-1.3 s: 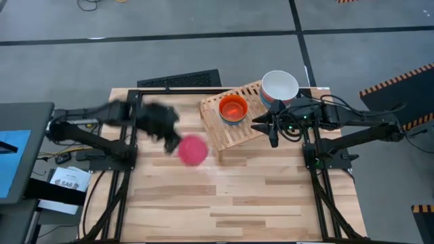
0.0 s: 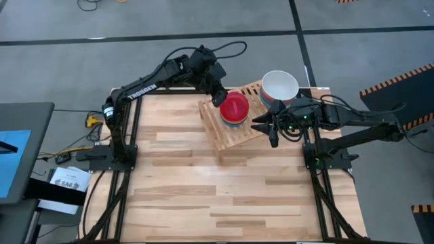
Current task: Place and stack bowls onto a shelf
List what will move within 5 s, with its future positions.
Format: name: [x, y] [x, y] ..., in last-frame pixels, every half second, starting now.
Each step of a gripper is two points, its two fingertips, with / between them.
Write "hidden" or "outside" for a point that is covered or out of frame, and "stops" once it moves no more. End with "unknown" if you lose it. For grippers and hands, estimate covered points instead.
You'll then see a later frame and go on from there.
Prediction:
robot's left gripper: [227, 92]/[227, 93] [227, 80]/[230, 86] [242, 86]/[242, 86] [238, 86]/[238, 86] [236, 89]/[236, 89] [232, 84]/[232, 84] [207, 96]/[207, 96] [185, 113]/[185, 113] [175, 128]/[175, 128] [169, 138]/[169, 138] [165, 148]/[165, 148]
robot's right gripper: [251, 127]/[252, 121] [250, 122]/[252, 117] [250, 120]/[252, 114] [251, 119]/[252, 112] [251, 114]/[253, 108] [244, 115]/[247, 110] [250, 107]/[250, 107] [254, 118]/[254, 118] [254, 120]/[254, 120] stops

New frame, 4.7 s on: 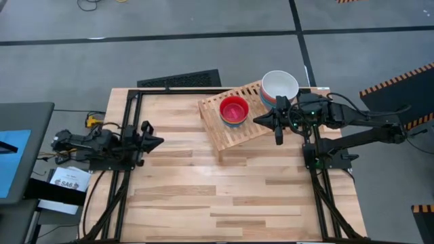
robot's left gripper: [165, 141]/[165, 141] [167, 147]/[167, 147] [170, 152]/[170, 152] stops
robot's right gripper: [254, 120]/[254, 120] [261, 130]/[261, 130] [273, 143]/[273, 143] [275, 147]/[275, 147] [271, 150]/[270, 148] stops

